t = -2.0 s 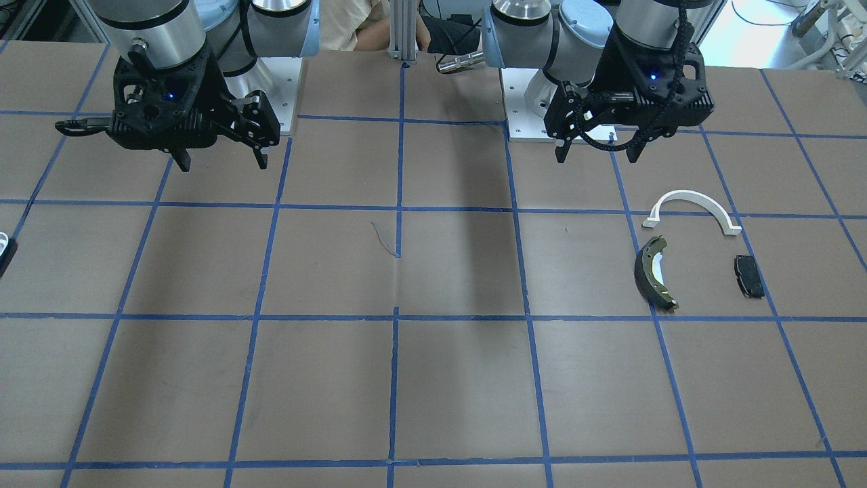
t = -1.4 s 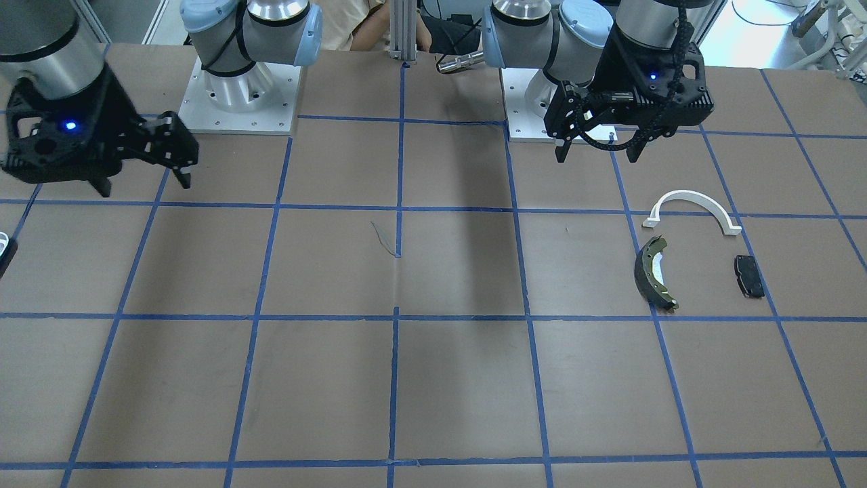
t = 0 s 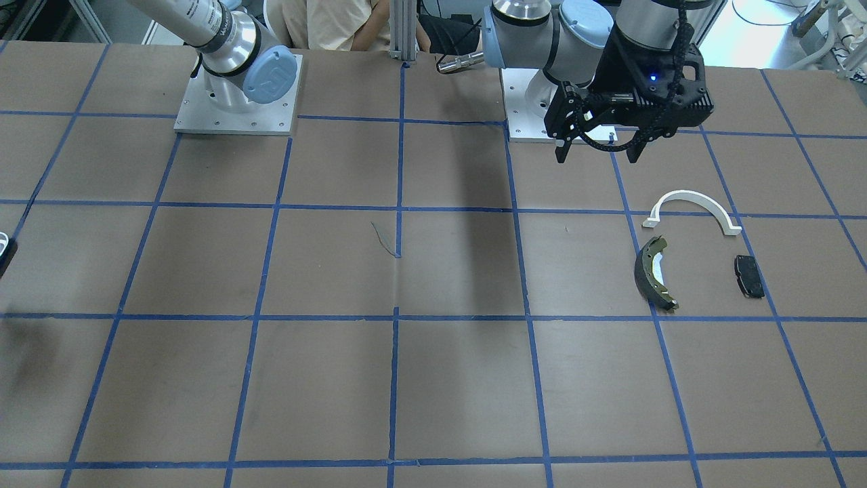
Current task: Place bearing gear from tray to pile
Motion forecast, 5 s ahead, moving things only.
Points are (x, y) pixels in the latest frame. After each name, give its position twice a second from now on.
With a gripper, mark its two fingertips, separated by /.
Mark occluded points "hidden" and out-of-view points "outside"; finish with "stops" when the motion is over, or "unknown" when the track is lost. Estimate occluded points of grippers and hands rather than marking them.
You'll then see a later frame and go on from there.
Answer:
robot's left gripper: (627, 159)/(562, 158) (627, 159)/(562, 158) (627, 159)/(562, 159) (627, 159)/(562, 158) (627, 159)/(563, 158) (628, 158)/(563, 158) (627, 159)/(563, 158) (627, 158)/(563, 158) (625, 163)/(561, 162) (603, 207)/(545, 207) (565, 266)/(517, 267)
robot's right gripper: outside outside outside outside outside outside (34, 315)/(16, 317) (276, 293)/(259, 295) (413, 277)/(400, 278) (439, 277)/(426, 278) (396, 287)/(353, 296)

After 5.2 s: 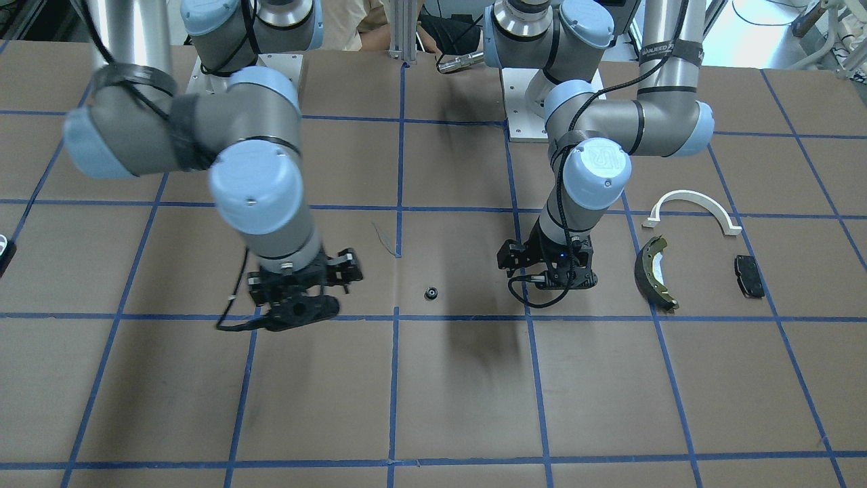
robot's left gripper: (554, 272)/(508, 273) (476, 281)/(431, 288) (445, 283)/(401, 290) (445, 289)/(400, 295) (440, 294)/(407, 297) (433, 298)/(418, 300) (483, 305)/(467, 306) (605, 288)/(588, 287) (695, 277)/(679, 273) (702, 278)/(683, 272) (720, 281)/(673, 269)
robot's right gripper: (344, 288)/(290, 301) (147, 288)/(85, 313) (0, 272)/outside outside outside outside outside outside outside (131, 303)/(116, 311) (289, 287)/(276, 292)

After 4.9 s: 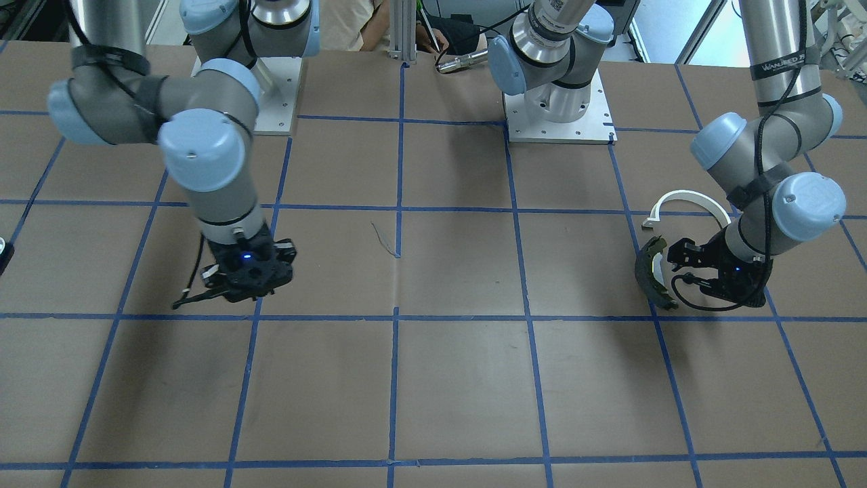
robot's left gripper: (715, 281)/(675, 270) (711, 285)/(664, 271) (667, 287)/(619, 276) (605, 283)/(558, 281) (496, 284)/(450, 286) (446, 281)/(401, 284) (438, 283)/(402, 285) (429, 288)/(414, 288) (507, 307)/(491, 306) (637, 298)/(621, 296) (702, 287)/(686, 285)
robot's right gripper: (261, 290)/(247, 296) (373, 278)/(360, 281) (423, 273)/(410, 274) (403, 284)/(354, 288) (285, 253)/(219, 255) (241, 179)/(170, 179) (228, 177)/(157, 176) (217, 176)/(146, 174) (231, 171)/(162, 165) stops

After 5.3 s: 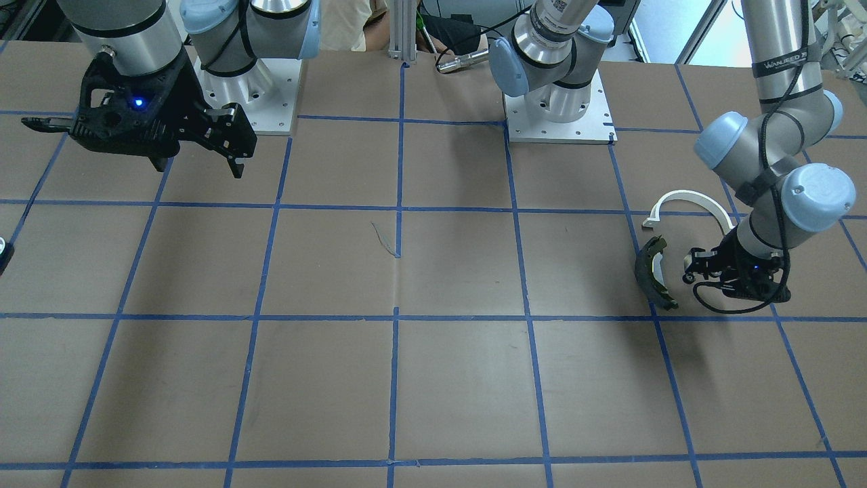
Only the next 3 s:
robot's left gripper: (715, 281)/(699, 279) (724, 277)/(708, 275) (740, 278)/(696, 275) (735, 274)/(684, 269) (661, 209)/(603, 211) (615, 157)/(551, 154) (624, 155)/(558, 154)

